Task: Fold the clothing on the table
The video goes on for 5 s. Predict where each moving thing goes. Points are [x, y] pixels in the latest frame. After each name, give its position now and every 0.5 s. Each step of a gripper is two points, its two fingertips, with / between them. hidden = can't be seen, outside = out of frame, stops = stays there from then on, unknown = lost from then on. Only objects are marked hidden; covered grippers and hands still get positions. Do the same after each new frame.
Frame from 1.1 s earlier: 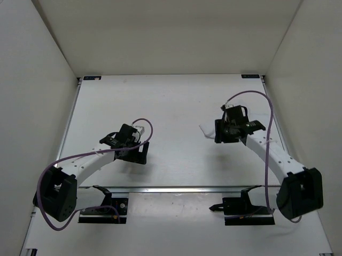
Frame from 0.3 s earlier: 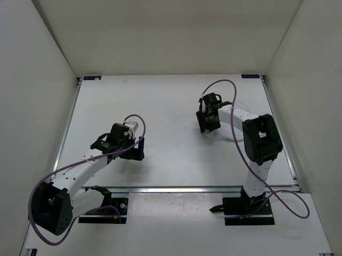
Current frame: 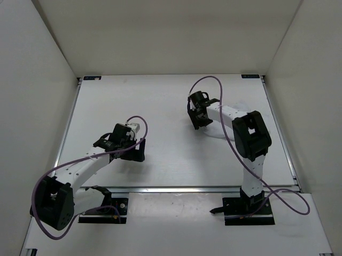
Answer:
white cloth garment: [235, 121] [217, 131] [203, 141] [203, 141] [198, 135] [189, 125] [183, 111] [180, 103] [179, 125] [179, 125] [179, 128]
left gripper: [143, 161]/[130, 159] [154, 155]/[142, 153] [167, 146]/[157, 145] [179, 135]/[171, 135] [180, 122]/[177, 123] [163, 102]/[162, 103] [148, 80]/[147, 82] [151, 92]/[148, 94] [154, 151]/[146, 154] [152, 149]/[144, 152] [152, 149]/[150, 150]
right gripper: [196, 129]/[205, 126] [203, 144]/[207, 144] [207, 161]/[210, 162] [207, 163]/[210, 164] [210, 152]/[212, 153] [217, 125]/[218, 127] [218, 96]/[219, 98] [210, 96]/[214, 98] [205, 151]/[215, 154] [205, 154]/[212, 157] [205, 150]/[207, 151]

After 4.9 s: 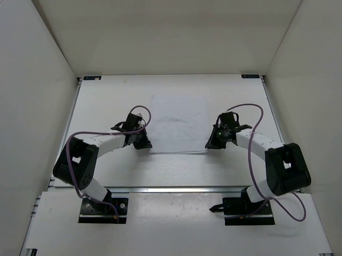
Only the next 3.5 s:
white cloth garment: [179, 125] [179, 147] [179, 134] [179, 128] [177, 126] [171, 123] [168, 124] [167, 123]
left gripper: [152, 147]/[151, 148] [149, 163]/[147, 165] [149, 129]/[143, 134] [149, 127]/[142, 132] [152, 135]/[150, 136] [155, 134]/[154, 136] [155, 135]/[153, 136] [156, 135]/[145, 143]
right gripper: [205, 147]/[207, 148] [207, 169]/[209, 170] [212, 129]/[218, 133] [213, 131]/[220, 136] [206, 134]/[208, 136] [188, 106]/[191, 108] [160, 134]/[162, 134] [173, 126]/[180, 127]

